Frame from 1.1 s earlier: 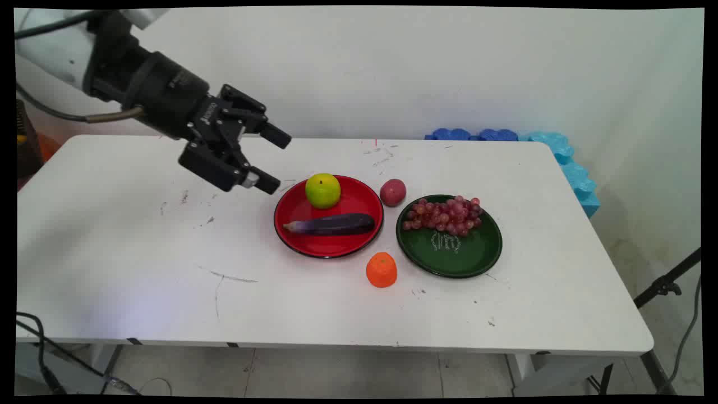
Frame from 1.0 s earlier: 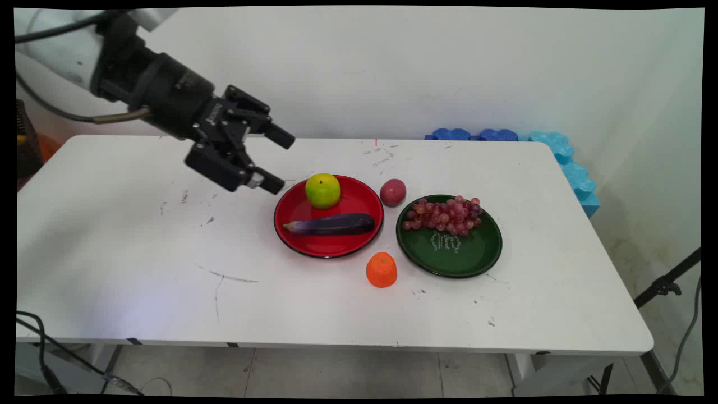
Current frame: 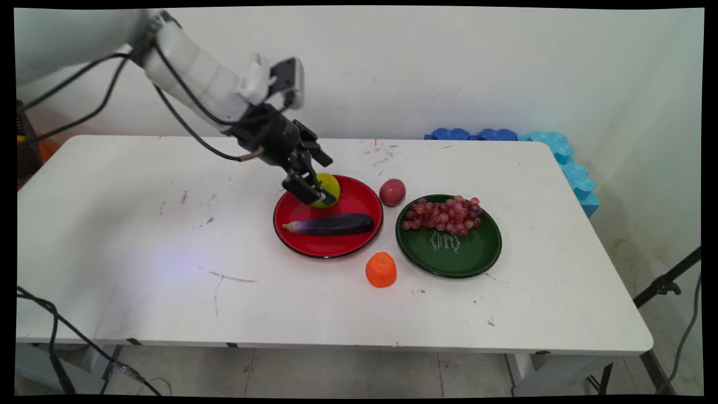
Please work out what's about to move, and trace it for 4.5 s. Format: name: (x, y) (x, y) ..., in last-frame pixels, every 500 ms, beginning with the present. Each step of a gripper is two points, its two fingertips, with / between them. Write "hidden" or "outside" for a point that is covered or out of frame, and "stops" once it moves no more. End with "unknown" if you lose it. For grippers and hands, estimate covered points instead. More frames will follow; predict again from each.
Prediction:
purple eggplant: (332, 226) (332, 226) (332, 226) (333, 226) (338, 218) (351, 212) (366, 238) (374, 276) (375, 298) (376, 310)
black robot gripper: (331, 202)/(330, 163) (332, 218)/(332, 181) (333, 233)/(333, 202) (339, 237)/(339, 213) (344, 226)/(344, 208) (357, 220)/(359, 201) (374, 247)/(376, 226) (381, 288)/(381, 265) (382, 313)/(380, 287) (384, 325)/(381, 295)

